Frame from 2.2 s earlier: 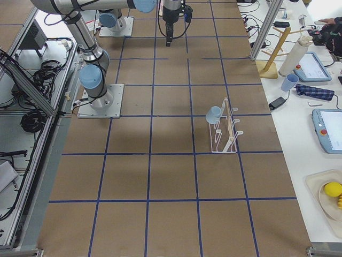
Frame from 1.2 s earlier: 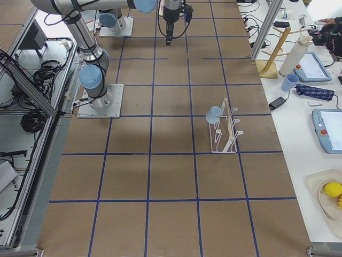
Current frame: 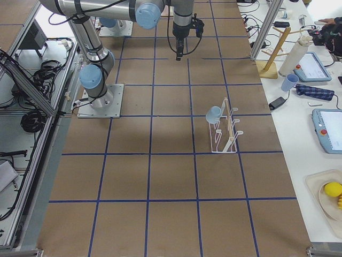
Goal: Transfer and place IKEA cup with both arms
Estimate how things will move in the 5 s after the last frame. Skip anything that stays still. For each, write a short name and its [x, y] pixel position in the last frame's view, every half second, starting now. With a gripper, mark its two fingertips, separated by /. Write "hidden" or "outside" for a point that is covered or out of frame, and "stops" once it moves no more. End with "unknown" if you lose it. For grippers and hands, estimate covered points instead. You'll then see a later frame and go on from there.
robot's right gripper: [178, 48]/[178, 60] [190, 67]/[193, 80] [199, 86]/[206, 98] [206, 96]/[215, 108] [210, 103]/[220, 113] [209, 105]/[219, 116] [209, 106]/[218, 117] [209, 107]/[218, 118] [208, 108]/[217, 119] [209, 109]/[216, 118] [210, 107]/[218, 116]

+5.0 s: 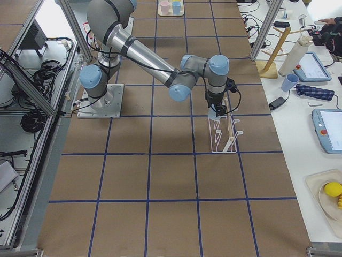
light blue cup: [215, 112] [214, 109] [210, 93] [205, 75] [200, 55] [192, 22] hidden hidden hidden hidden hidden
robot's left gripper: outside outside outside outside outside outside [182, 4]/outside [187, 2]/outside outside stops
robot's right gripper: [210, 108]/[218, 116] [209, 104]/[216, 113] [208, 100]/[216, 109] [203, 82]/[211, 90] [195, 47]/[202, 57] [189, 16]/[193, 27] outside/[189, 8] outside/[187, 5] outside/[187, 7] outside/[184, 5] outside/[183, 4]

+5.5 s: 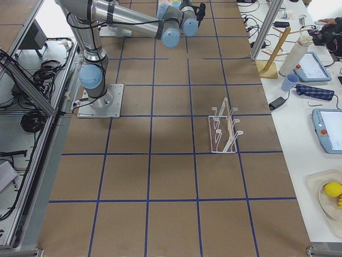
robot's right gripper: outside/[183, 4] outside/[183, 6] outside/[188, 10] [196, 8]/[192, 24] [188, 21]/[184, 37] [176, 34]/[172, 47] [170, 38]/[166, 49] stops

